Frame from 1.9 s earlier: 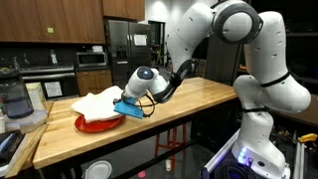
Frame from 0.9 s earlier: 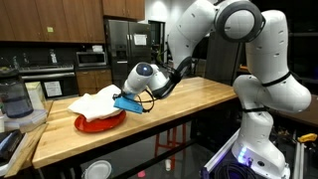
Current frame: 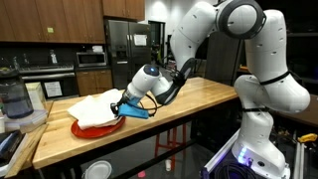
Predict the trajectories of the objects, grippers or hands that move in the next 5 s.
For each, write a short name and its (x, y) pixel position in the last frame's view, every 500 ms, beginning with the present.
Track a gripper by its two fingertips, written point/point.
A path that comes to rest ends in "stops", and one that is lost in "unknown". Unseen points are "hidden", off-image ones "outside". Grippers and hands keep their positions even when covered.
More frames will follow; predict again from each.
gripper: (117, 116)/(115, 116) (115, 119)/(114, 119) (113, 100)/(112, 99) (115, 104)/(113, 104) (118, 114)/(117, 113) (119, 112)/(117, 112) (121, 110)/(110, 107) (119, 97)/(103, 92) (113, 85)/(96, 78) (118, 87)/(101, 80) (131, 97)/(115, 91)

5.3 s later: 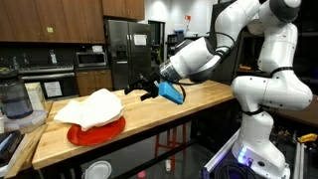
gripper: (138, 99)/(123, 92) (149, 103)/(135, 97) (153, 105)/(140, 99) (151, 99)/(139, 92) (145, 81)/(134, 70) (144, 78)/(132, 68) (144, 83)/(130, 75) (147, 91)/(132, 86) (148, 96)/(132, 92) (147, 96)/(131, 93) (147, 98)/(131, 96)

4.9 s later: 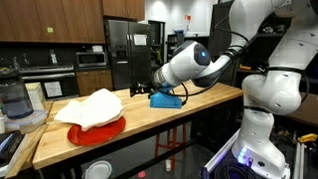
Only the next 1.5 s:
gripper: (147, 97)/(131, 95) (149, 101)/(133, 99) (153, 106)/(138, 106) (156, 112)/(140, 112)

